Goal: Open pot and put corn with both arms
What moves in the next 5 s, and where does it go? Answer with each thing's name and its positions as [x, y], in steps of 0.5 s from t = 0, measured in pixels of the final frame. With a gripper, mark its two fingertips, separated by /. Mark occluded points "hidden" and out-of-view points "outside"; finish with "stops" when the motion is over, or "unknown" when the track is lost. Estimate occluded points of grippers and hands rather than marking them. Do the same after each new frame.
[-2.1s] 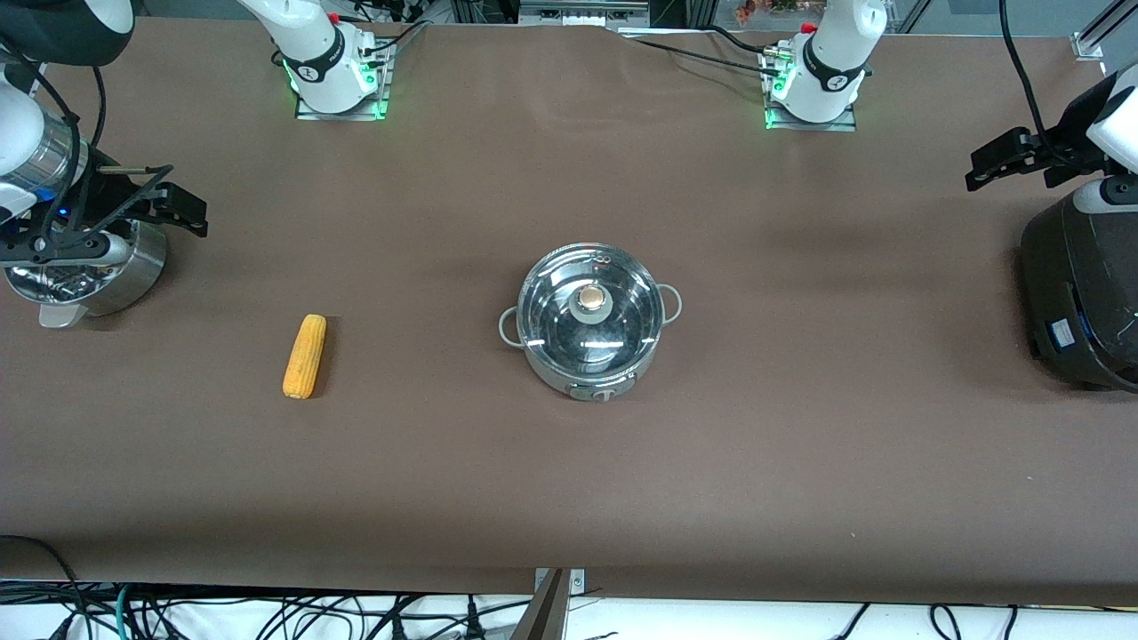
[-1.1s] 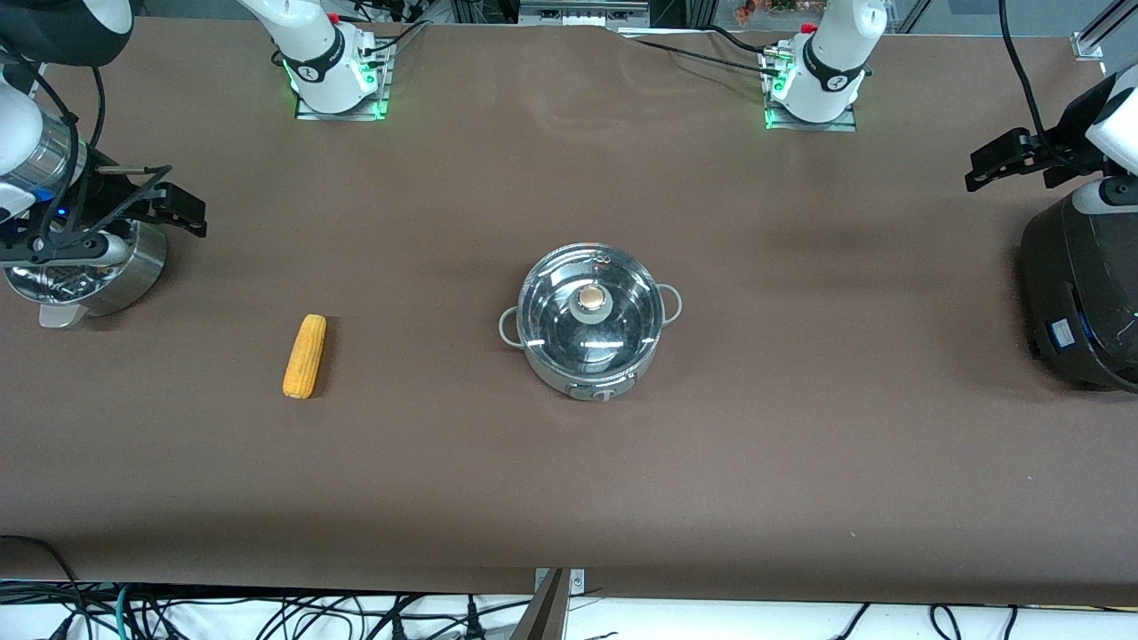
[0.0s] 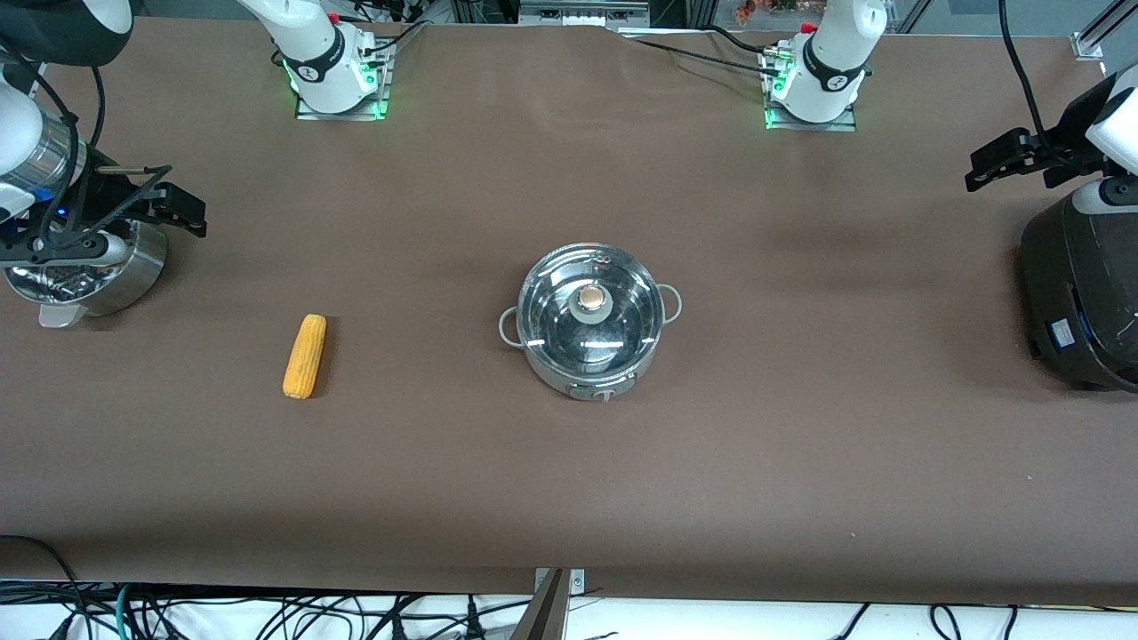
robot's left gripper: [971, 183]/[1043, 180] [971, 183]/[1043, 180] [971, 183]/[1043, 180] [971, 183]/[1043, 180] [970, 182]/[1043, 179] [964, 182]/[1037, 180] [840, 207]/[910, 204] [713, 212]/[779, 210] [672, 228]/[733, 229] [596, 257]/[652, 248] [564, 285]/[617, 272]
robot's right gripper: [130, 232]/[200, 231] [130, 232]/[200, 231] [130, 232]/[200, 231] [130, 232]/[200, 231] [127, 233]/[197, 233] [131, 240]/[200, 239] [150, 265]/[215, 264] [162, 295]/[223, 295] [204, 344]/[260, 345] [243, 361]/[293, 361] [259, 354]/[307, 354]

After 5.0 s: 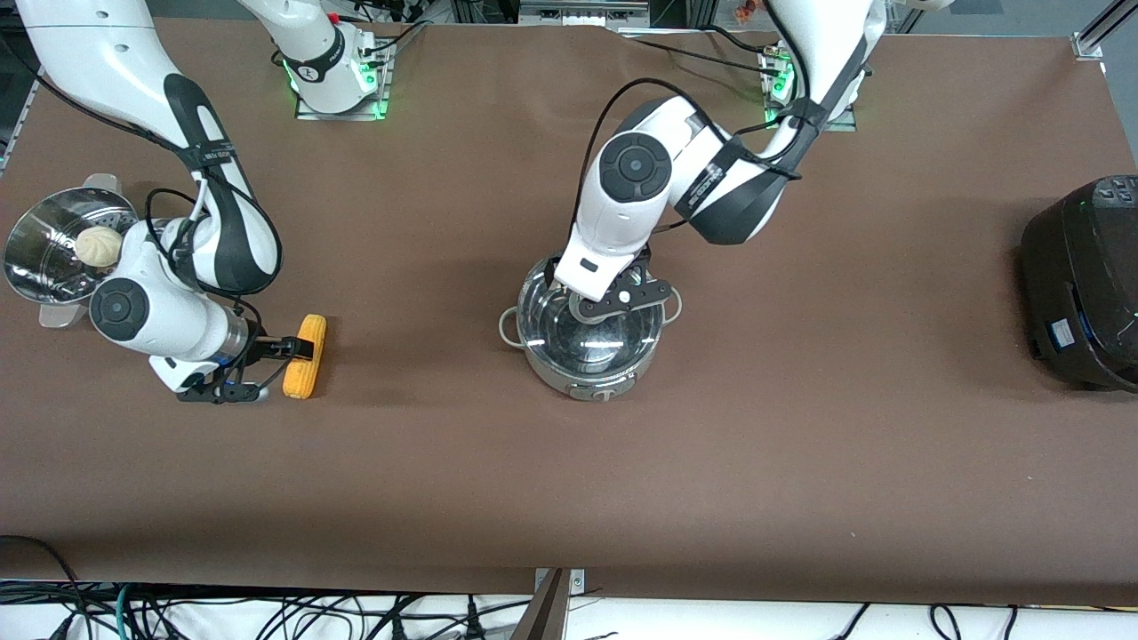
yellow corn cob: [306, 356] [306, 356] [306, 356] [307, 356] [307, 357] [305, 358] [352, 332] [435, 284] [549, 256] [589, 272] [594, 296]
glass pot lid with knob: [590, 308] [590, 308] [590, 308] [590, 308] [648, 304] [738, 298] [813, 299] [874, 305] [853, 315] [845, 322] [845, 322]
robot's left gripper: [565, 284]/[618, 272] [566, 301]/[616, 289] [567, 303]/[607, 293] [575, 302]/[602, 296] [590, 289]/[619, 282] [707, 288]/[739, 285] [831, 267]/[863, 269] [887, 289]/[917, 294] [848, 305]/[873, 310] [840, 311]/[865, 316] [835, 307]/[878, 316]
robot's right gripper: [259, 355]/[306, 355] [272, 350]/[319, 350] [279, 350]/[325, 349] [286, 354]/[327, 354] [299, 357]/[320, 356] [291, 363]/[312, 363] [315, 339]/[335, 339] [410, 289]/[431, 290] [540, 258]/[562, 257] [577, 271]/[597, 269] [585, 295]/[604, 293]

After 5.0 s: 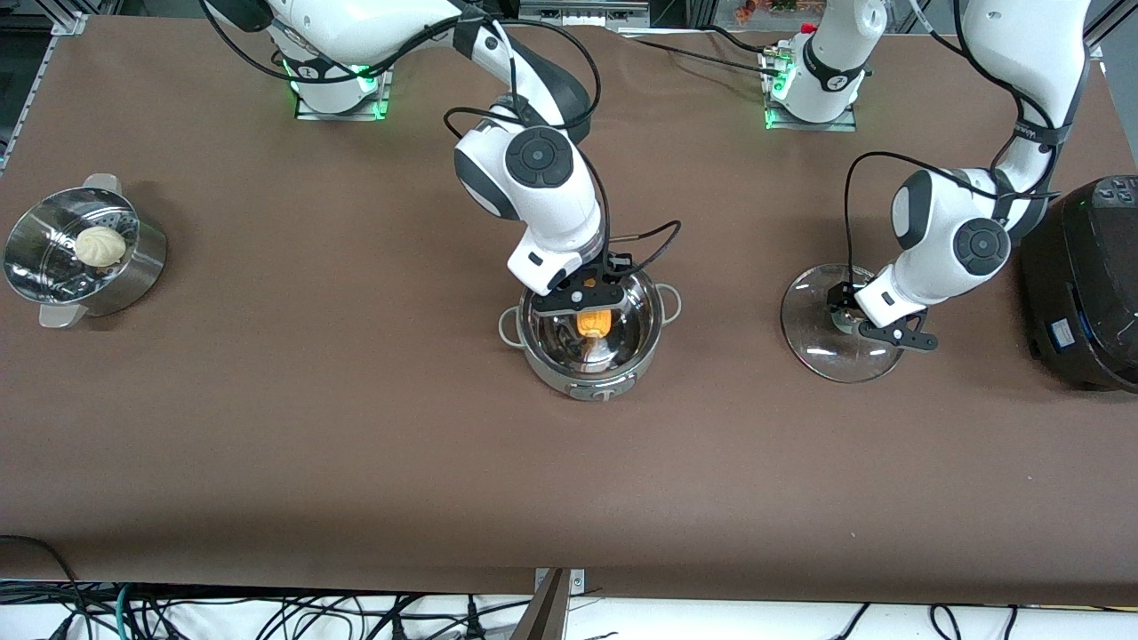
yellow corn cob: [594, 295] [590, 312] stops
robot's left gripper: [835, 307]/[878, 316] [894, 281]/[950, 290] [950, 234]/[1016, 240] [1014, 173]/[1093, 172] [1011, 167]/[1092, 163] stops
robot's right gripper: [585, 294]/[604, 292] [584, 315]/[602, 313] [584, 319]/[600, 318] [576, 324]/[605, 322] [565, 324]/[615, 318] [492, 334]/[548, 325] [292, 342]/[356, 326] [154, 323]/[220, 309] [136, 268]/[203, 262] [89, 211]/[160, 210] [97, 201]/[166, 200]

